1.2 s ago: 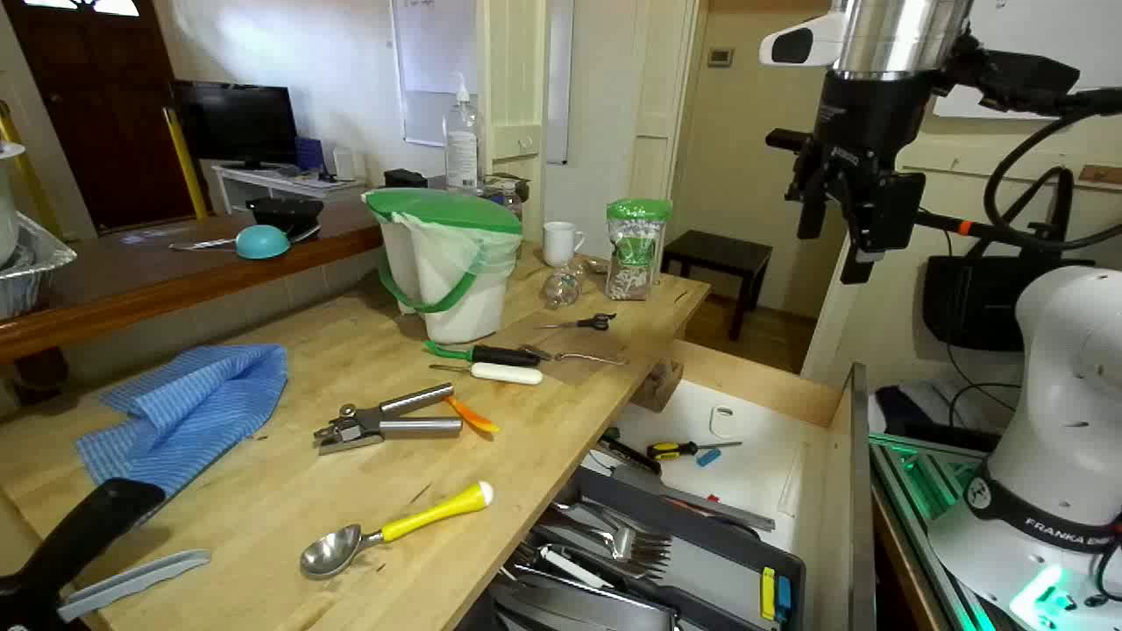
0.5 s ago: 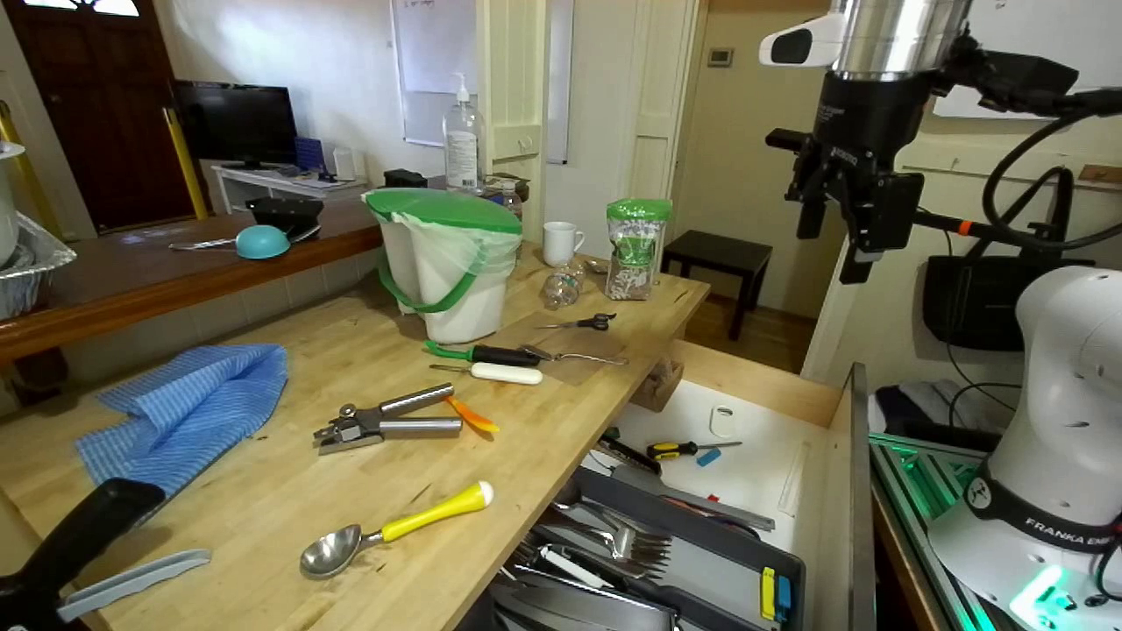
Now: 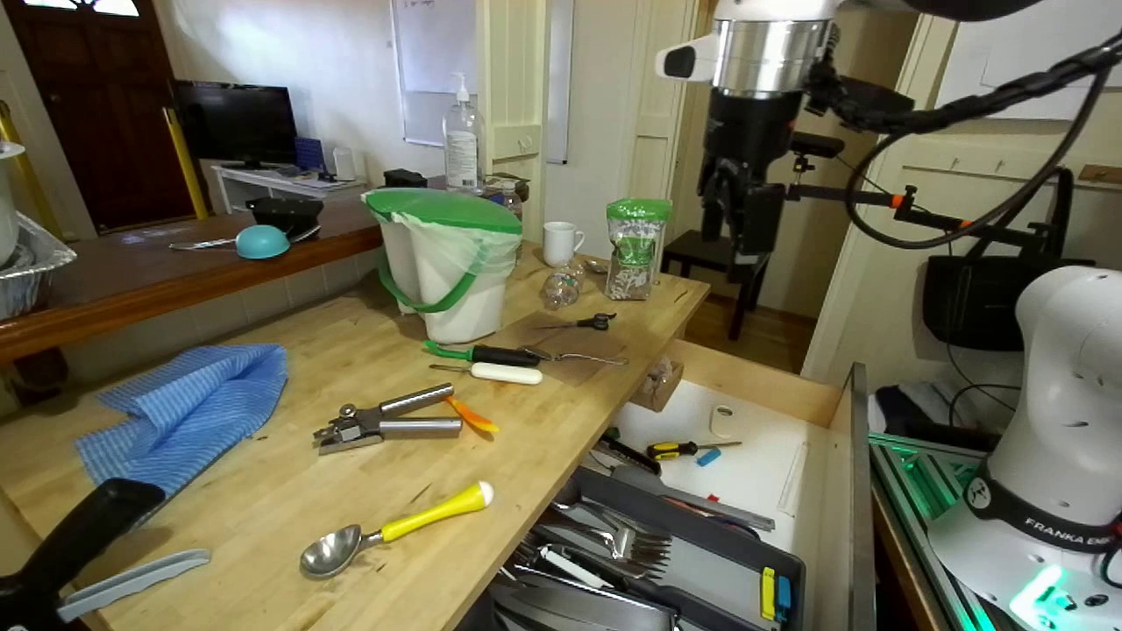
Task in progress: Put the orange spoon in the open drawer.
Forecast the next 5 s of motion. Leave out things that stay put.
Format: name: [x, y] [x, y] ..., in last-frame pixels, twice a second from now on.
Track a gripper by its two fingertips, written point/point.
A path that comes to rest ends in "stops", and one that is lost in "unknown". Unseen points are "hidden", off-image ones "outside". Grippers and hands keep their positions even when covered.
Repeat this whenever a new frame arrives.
orange spoon: [473, 417] [473, 417] [473, 417] [473, 417] [473, 417] [473, 417] [473, 417] [475, 416] [482, 416] [540, 399] [653, 365]
gripper: [707, 240]/[732, 279] [566, 245]/[571, 280] [517, 304]/[488, 336] [508, 320]/[472, 351] [512, 350]/[471, 379] [496, 379]/[457, 401] [480, 391]/[456, 403] [478, 401]/[451, 416] [469, 404]/[461, 409] [528, 407]/[520, 412] [645, 364]/[638, 367]

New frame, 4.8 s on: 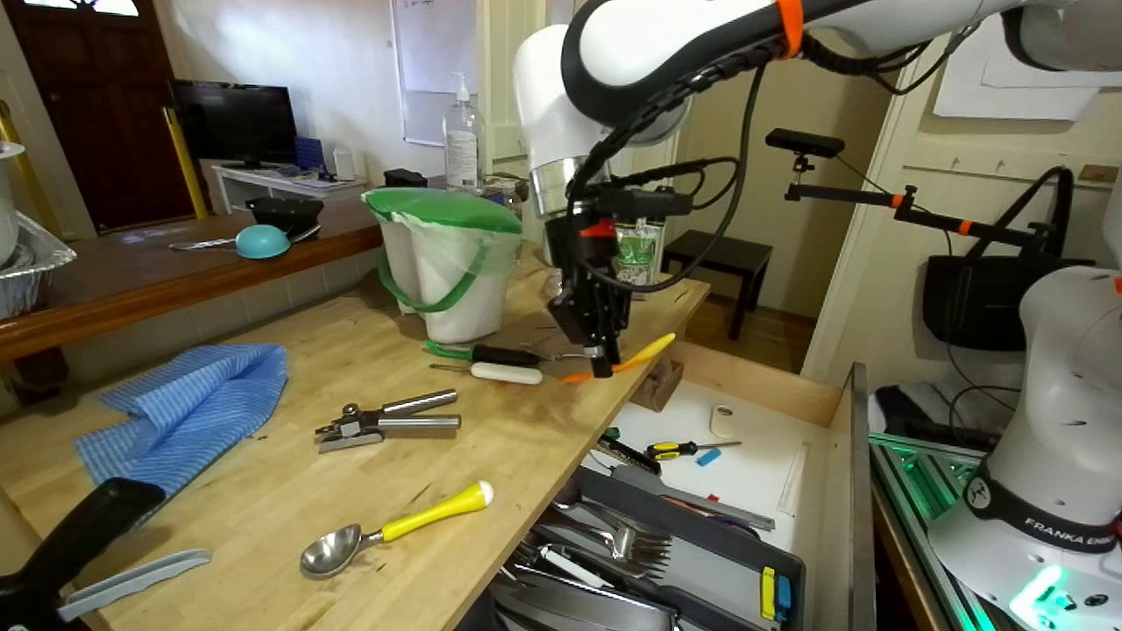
orange spoon: [619, 365] [704, 366] [706, 391] [701, 418] [697, 439] [687, 443] [669, 452] [661, 479] [657, 484] [655, 482] [654, 475]
gripper: [610, 372]/[603, 376] [700, 370]/[694, 374] [738, 390]/[733, 395] [704, 422]/[698, 426] [696, 442]/[691, 446] [684, 439]/[679, 444] [658, 442]/[654, 447] [649, 474]/[646, 480] [644, 483]/[641, 489] [653, 466]/[645, 483] [696, 405]/[681, 440]

